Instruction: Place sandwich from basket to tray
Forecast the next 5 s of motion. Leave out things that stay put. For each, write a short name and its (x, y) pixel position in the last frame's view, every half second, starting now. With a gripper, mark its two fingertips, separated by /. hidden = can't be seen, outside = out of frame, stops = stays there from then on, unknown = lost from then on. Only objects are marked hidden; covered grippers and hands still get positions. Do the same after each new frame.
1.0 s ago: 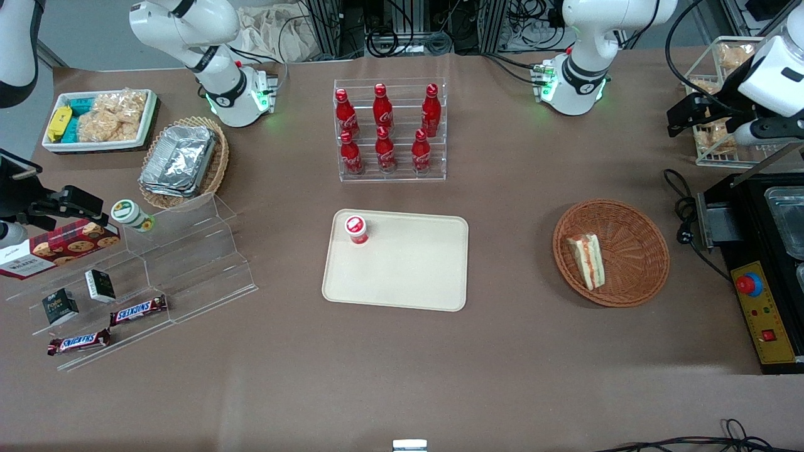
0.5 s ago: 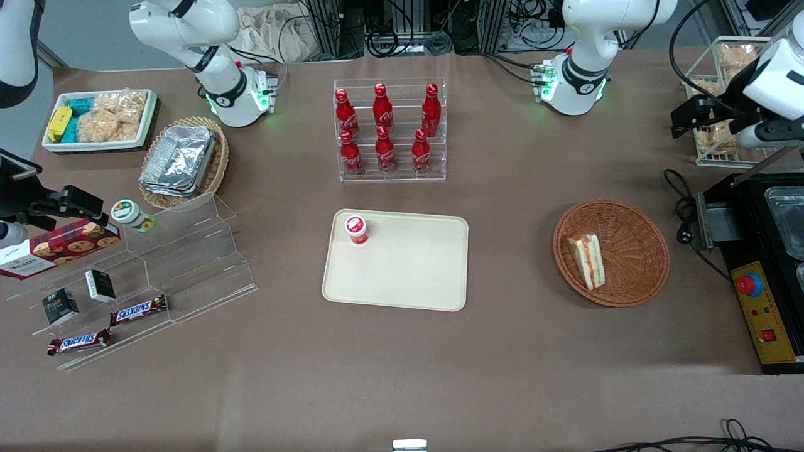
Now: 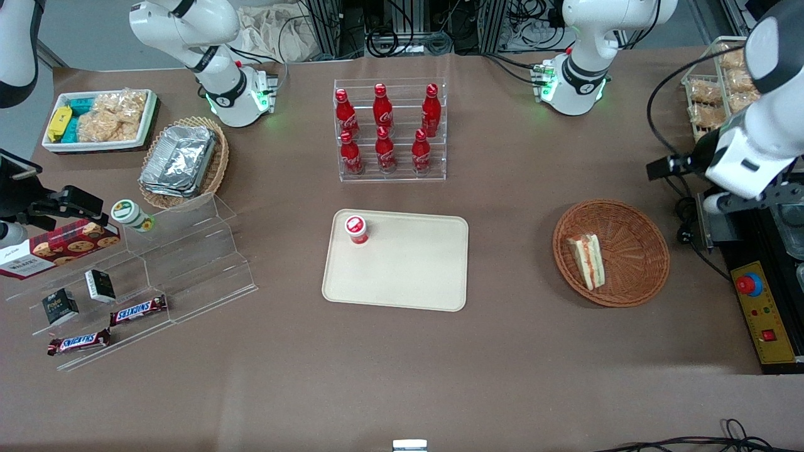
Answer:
wrapped triangular sandwich: (587, 261) (587, 261) (587, 261) (587, 261) (586, 255) (584, 212) (581, 168) (561, 143) (476, 191) hidden hidden
gripper: (653, 179)/(698, 171) (609, 223)/(647, 211) (585, 243)/(618, 230) (575, 256)/(606, 243) (577, 254)/(592, 248) (605, 236)/(616, 233) (630, 170)/(644, 167) (545, 102)/(558, 99) (464, 180)/(475, 177) (442, 241)/(451, 238) (438, 252)/(448, 249)

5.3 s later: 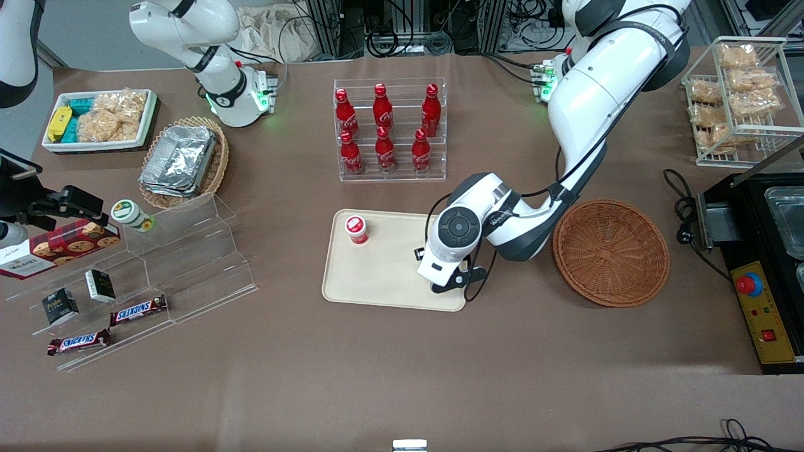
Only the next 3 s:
gripper: (431, 256)/(452, 249) (441, 250)/(477, 232) (503, 213)/(543, 188) (572, 209)/(618, 190) (640, 192)/(692, 181) (693, 182)/(745, 175) (686, 175)/(736, 169)

